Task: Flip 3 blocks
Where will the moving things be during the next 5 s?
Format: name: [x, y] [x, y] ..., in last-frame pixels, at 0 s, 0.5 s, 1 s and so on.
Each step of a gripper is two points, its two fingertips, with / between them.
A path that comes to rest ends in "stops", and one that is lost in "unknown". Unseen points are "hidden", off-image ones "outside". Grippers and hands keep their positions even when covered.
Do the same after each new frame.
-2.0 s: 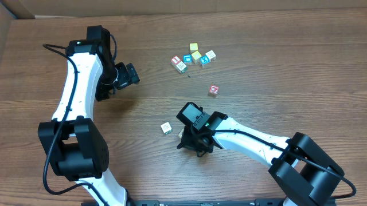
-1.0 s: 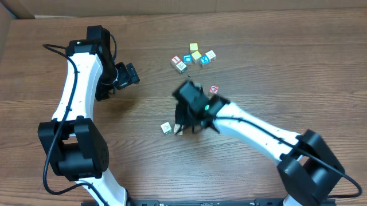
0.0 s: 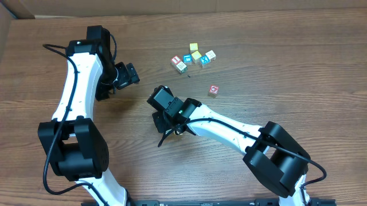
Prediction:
robot's right gripper: [163, 119]/[163, 119] [166, 121]/[166, 121] [164, 119]/[164, 119] [170, 123]/[170, 123] [169, 119]/[169, 119] [185, 106]/[185, 106] [195, 114]/[196, 114] [193, 119]/[193, 119] [181, 111]/[181, 111] [155, 132]/[155, 132] [160, 134]/[160, 134]

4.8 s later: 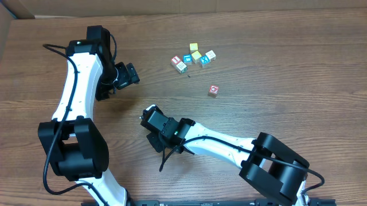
robot's right gripper: [157, 135]/[157, 135] [163, 132]/[163, 132] [166, 131]/[166, 131] [171, 130]/[171, 130] [159, 115]/[159, 115] [164, 119]/[164, 119] [164, 121]/[164, 121] [169, 125]/[169, 125] [164, 123]/[164, 123] [187, 140]/[187, 140] [186, 146]/[186, 146]

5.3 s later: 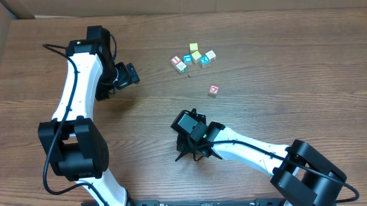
robot's right gripper: [185, 144]/[185, 144] [188, 140]/[188, 140] [187, 136]/[187, 136] [186, 133]/[186, 133] [178, 125]/[178, 125] [166, 125]/[166, 125] [167, 130]/[167, 130] [166, 124]/[166, 124] [170, 126]/[170, 126] [162, 102]/[181, 95] [204, 79]/[224, 81]

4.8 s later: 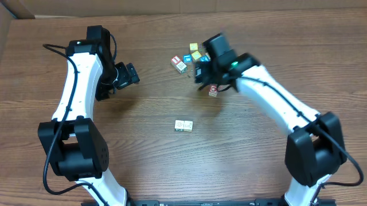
red letter block: [213, 91] hidden hidden hidden hidden hidden [205, 124] [204, 125] [200, 125] [197, 126] [194, 125]
robot's right gripper: [199, 73]/[222, 74] [202, 92]/[215, 94] [206, 95]/[212, 96] [204, 107]/[210, 108] [201, 129]/[208, 130] [196, 126]/[211, 128] [216, 118]/[216, 118] [210, 122]/[210, 122] [206, 125]/[207, 125] [203, 126]/[204, 126] [200, 126]/[203, 126]

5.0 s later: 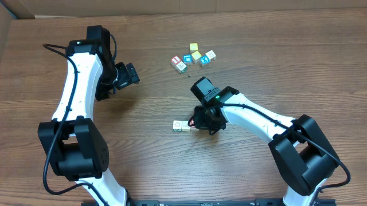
robot's right gripper: [200, 126]/[203, 126] [199, 125]/[202, 125] [204, 107]/[204, 107] [194, 110]/[194, 110] [196, 116]/[196, 116] [195, 116]/[195, 116] [194, 117]/[194, 117] [191, 116]/[191, 116] [207, 86]/[212, 86] [234, 72]/[261, 81] [234, 71]/[262, 80]

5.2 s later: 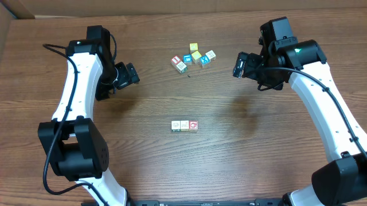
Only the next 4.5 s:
robot's left gripper: [110, 96]/[135, 84] [110, 96]/[135, 84] [110, 83]/[134, 70] [118, 93]/[141, 80] [134, 98]/[159, 87] [140, 95]/[160, 87] [158, 90]/[158, 90] [167, 97]/[167, 97] [163, 114]/[163, 114] [163, 121]/[163, 121]

